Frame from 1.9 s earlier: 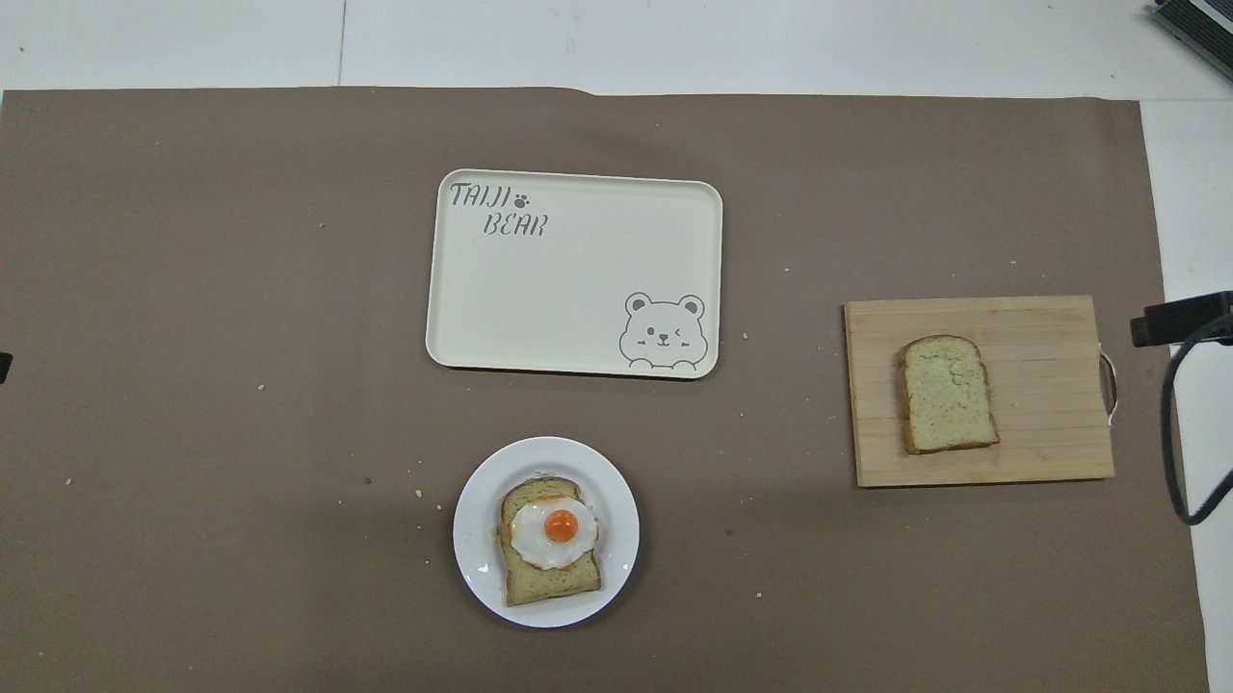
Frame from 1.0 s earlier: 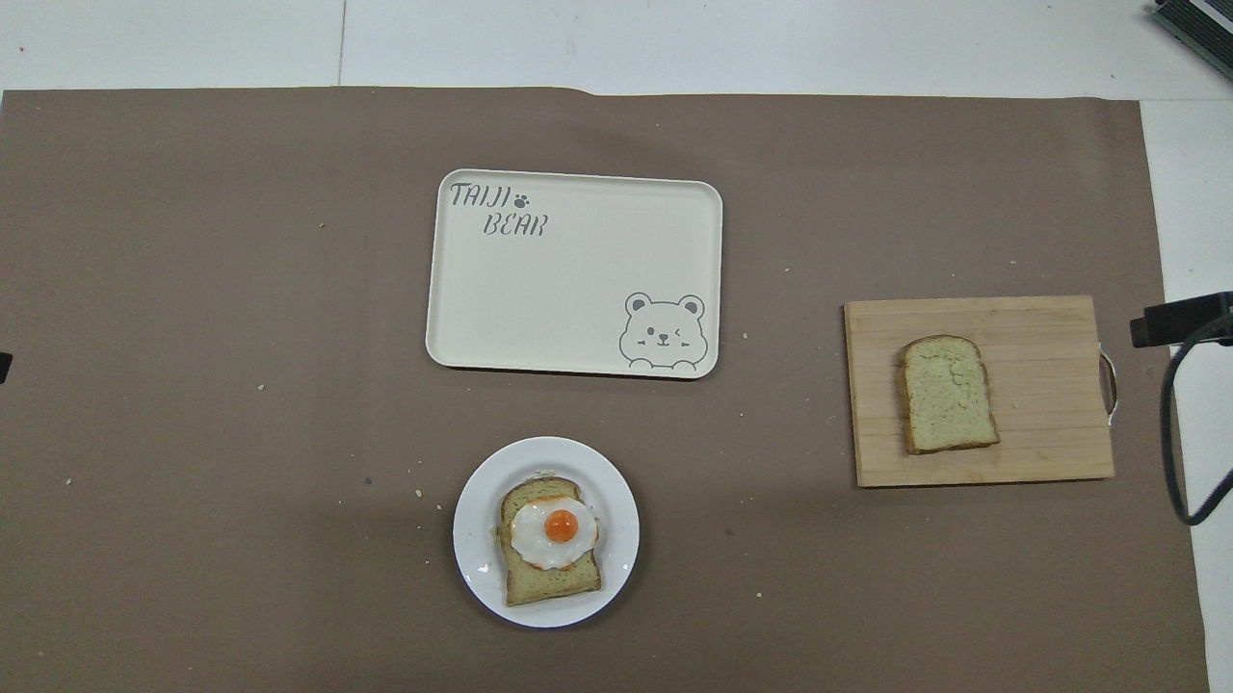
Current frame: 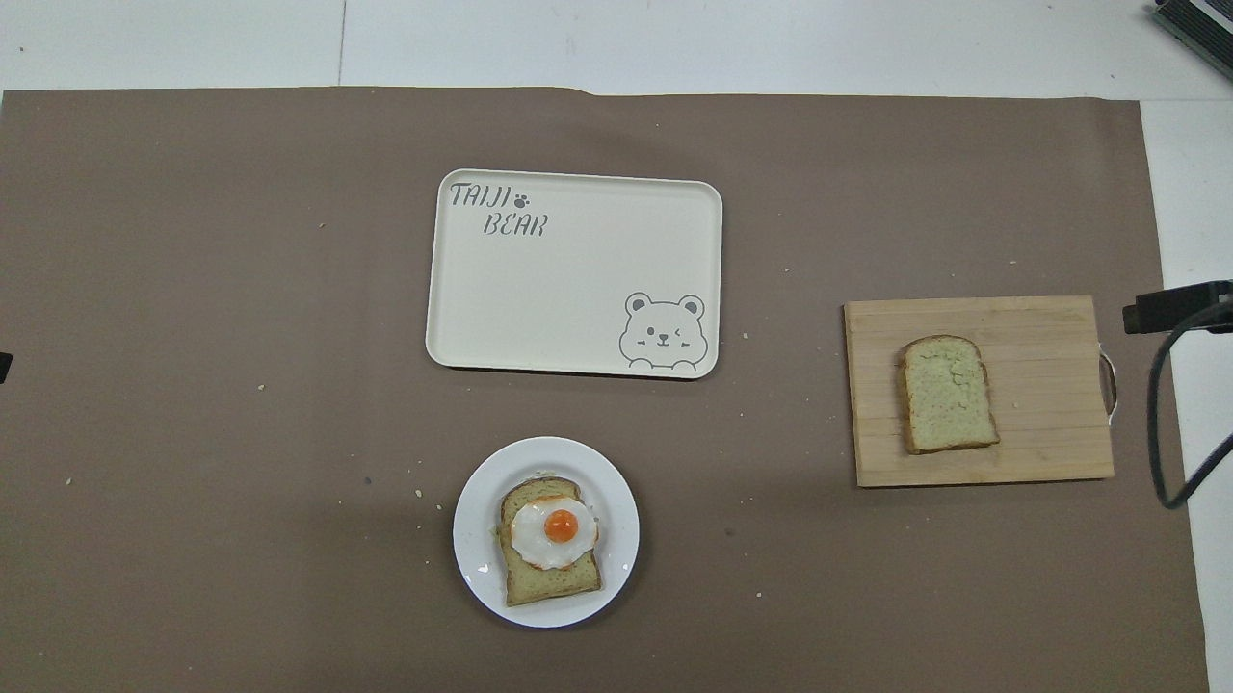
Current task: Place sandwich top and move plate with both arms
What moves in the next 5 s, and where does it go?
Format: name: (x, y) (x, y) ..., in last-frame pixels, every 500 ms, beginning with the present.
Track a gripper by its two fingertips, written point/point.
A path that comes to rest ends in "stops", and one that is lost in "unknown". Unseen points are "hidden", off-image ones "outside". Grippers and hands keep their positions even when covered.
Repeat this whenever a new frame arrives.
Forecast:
plain bread slice: (948, 395) (948, 395) (948, 395) (948, 395) (948, 395) (948, 395) (948, 395) (951, 394) (964, 388) (949, 403) (890, 414)
robot's right gripper: outside/(1133, 319) (1216, 310)/(1108, 317) (1164, 308)/(1073, 316) (1056, 299)/(981, 305) (1023, 354)/(957, 359) (1019, 388)/(959, 390) (987, 398)/(959, 398) (979, 397)/(970, 397) (1004, 387)/(999, 387) (1005, 401)/(1000, 401) (940, 407)/(935, 407)

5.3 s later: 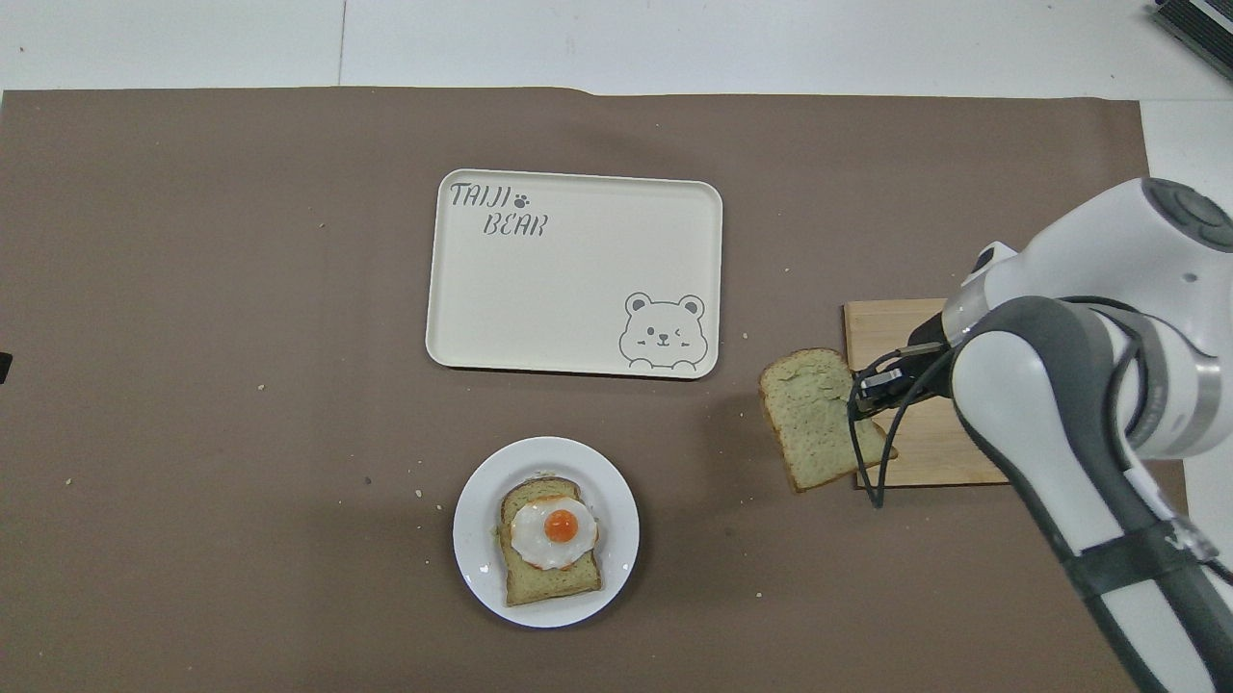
plain bread slice: (823, 418) (703, 454) (586, 499) (548, 535) (547, 541) stops
robot's left gripper: outside outside outside outside outside outside (2, 386)/outside (89, 420)/(1, 396) (250, 438)/(194, 430) (326, 485)/(284, 484) (377, 519)/(348, 518)
robot's right gripper: (863, 410)/(857, 411) (737, 446)/(731, 446) (622, 502)/(615, 502) (579, 539)/(573, 540) (600, 533)/(565, 533) (675, 447)/(604, 451) (790, 343)/(716, 343) (900, 334)/(819, 324) (1018, 352)/(934, 341) (1073, 378)/(989, 362) (1117, 369)/(1032, 357)

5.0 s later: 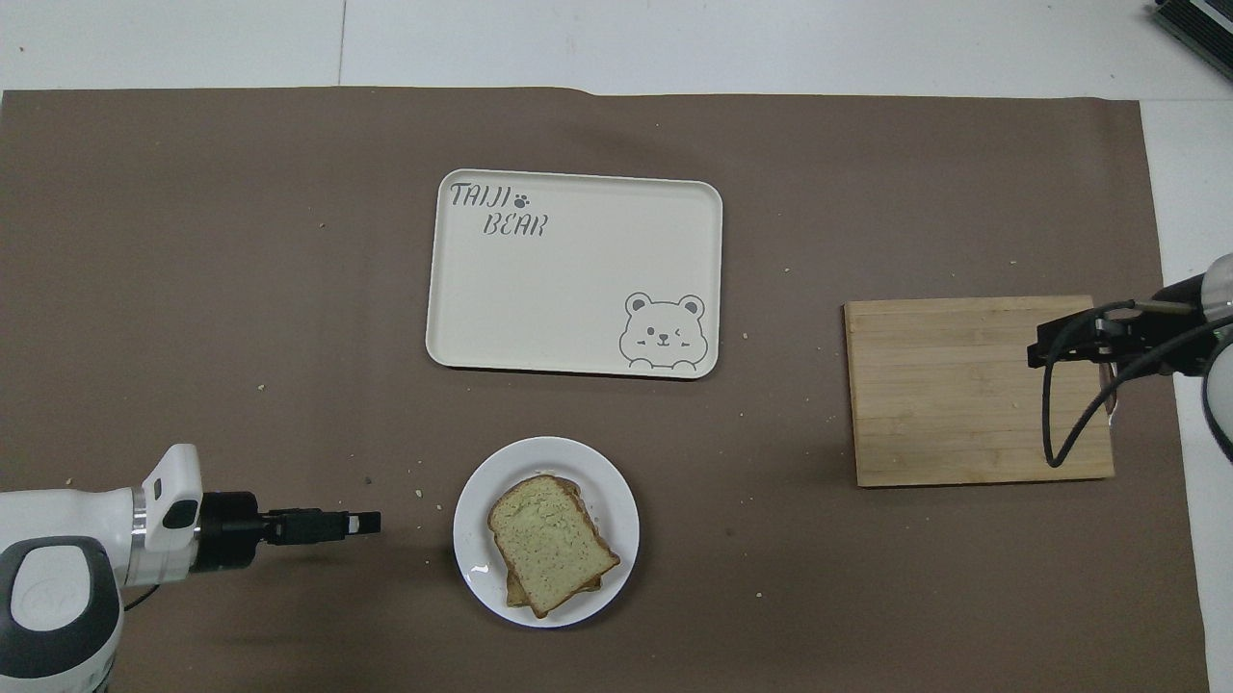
plain bread slice: (551, 545) (551, 545) (551, 545) (555, 542) (549, 530) (525, 485) (503, 374) (522, 287) (539, 264) stops
round white plate: (545, 531) (545, 531) (545, 531) (549, 530) (543, 520) (521, 477) (499, 366) (514, 279) (531, 258) stops
egg-topped bread slice: (549, 543) (549, 543) (549, 543) (553, 542) (548, 531) (528, 488) (507, 379) (523, 292) (539, 269) stops
robot's left gripper: (377, 519)/(348, 518) (443, 515)/(416, 514) (470, 529)/(448, 528) (495, 535)/(475, 535) (487, 535)/(486, 535) (448, 497)/(447, 497) (424, 388)/(424, 388) (444, 283)/(442, 283) (476, 269)/(475, 270) (484, 266)/(453, 270) (411, 268)/(349, 252)
robot's right gripper: (1117, 369)/(1032, 357) (1180, 344)/(1085, 332) outside/(1149, 324) outside/(1158, 356) outside/(1156, 369) outside/(1154, 370) stops

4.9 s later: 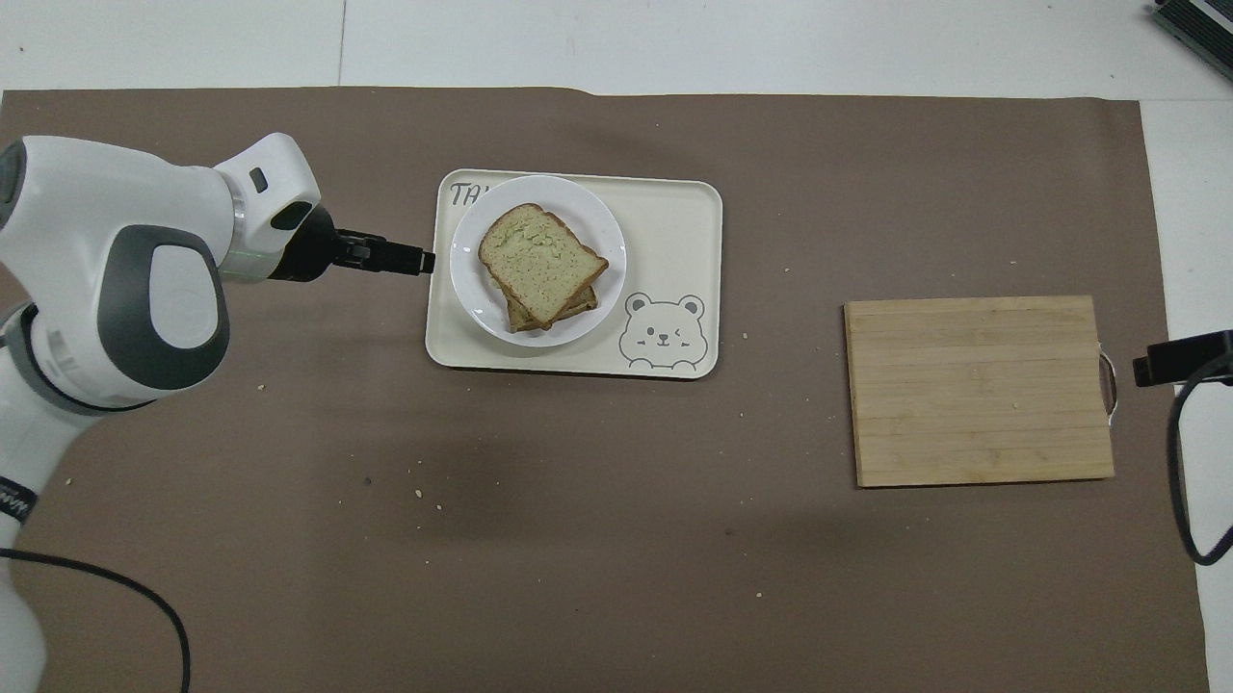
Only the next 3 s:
robot's left gripper: (428, 262)/(369, 250) (243, 282)/(163, 253) (57, 308)/outside outside outside outside outside
robot's right gripper: outside/(1145, 372) outside/(1145, 372) outside/(1146, 368) outside/(1149, 346) stops

